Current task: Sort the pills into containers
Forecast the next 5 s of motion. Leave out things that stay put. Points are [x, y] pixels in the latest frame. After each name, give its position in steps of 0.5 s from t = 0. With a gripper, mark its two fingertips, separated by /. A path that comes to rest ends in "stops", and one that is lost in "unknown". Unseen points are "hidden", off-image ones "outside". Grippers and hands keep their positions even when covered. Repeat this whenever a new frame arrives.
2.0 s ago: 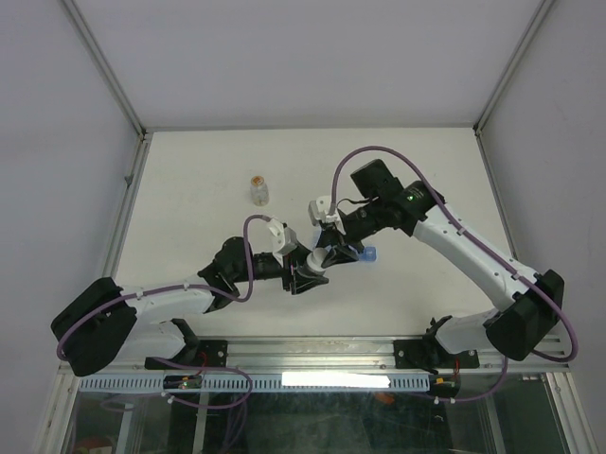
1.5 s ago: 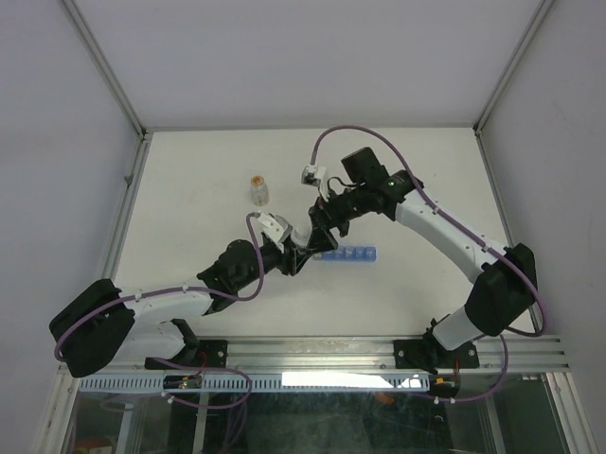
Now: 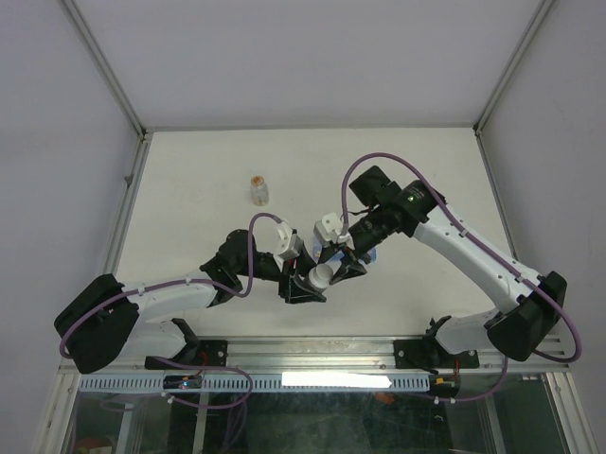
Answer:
white pill bottle with dark band: [317, 277] [313, 268] [309, 259] [316, 266] [321, 274] [321, 274] [320, 271] [319, 261] [327, 238] [369, 198] [426, 183]
robot's left gripper: [329, 281]/[327, 298] [323, 265]/[328, 281] [312, 242]/[323, 255] [329, 268]/[331, 286] [337, 277]/[335, 294] [336, 276]/[334, 293] [333, 269]/[334, 287] [326, 255]/[331, 272] [307, 236]/[322, 266] [284, 232]/[306, 252] [272, 237]/[297, 249]
robot's right gripper: [329, 283]/[319, 265] [317, 267]/[315, 255] [322, 238]/[331, 217] [340, 267]/[326, 232] [333, 277]/[319, 252] [330, 277]/[321, 261] [327, 273]/[320, 259] [318, 260]/[315, 246] [329, 239]/[329, 227] [369, 185]/[377, 178] [432, 173]/[443, 171]

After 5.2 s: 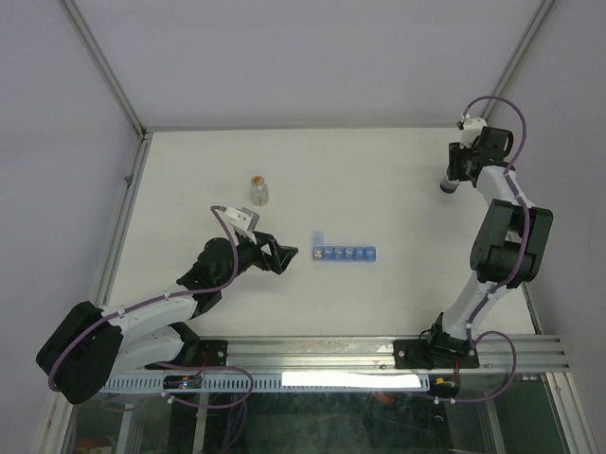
white pill bottle with dark band: [450, 182] [437, 192] hidden hidden [437, 192] stops
robot's left gripper: [272, 236]/[296, 248] [273, 230]/[297, 240] [278, 220]/[300, 227] [290, 218]/[301, 220] [300, 222]/[309, 223] [311, 232]/[315, 232] [317, 236]/[319, 237] [323, 244]/[323, 244] [319, 247]/[319, 247] [321, 238]/[322, 238] [319, 249]/[320, 249]
robot's right gripper: [449, 171]/[461, 170] [434, 185]/[450, 182] [411, 198]/[426, 173] [354, 266]/[349, 236] [347, 265]/[343, 241] [345, 261]/[343, 243] [344, 258]/[343, 246] stops

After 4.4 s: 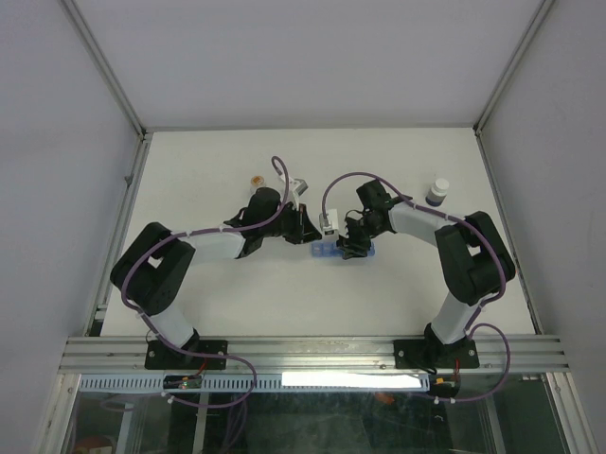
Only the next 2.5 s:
robot's left gripper: [321, 237]/[322, 237] [320, 248]/[321, 248] [319, 244]/[319, 244] [280, 217]/[300, 228] [245, 156]/[274, 174] [226, 141]/[257, 162]
robot's right gripper: [343, 256]/[342, 245] [343, 256]/[342, 244] [343, 259]/[342, 242] [341, 253]/[343, 228] [376, 160]/[405, 137] [401, 121]/[442, 108]

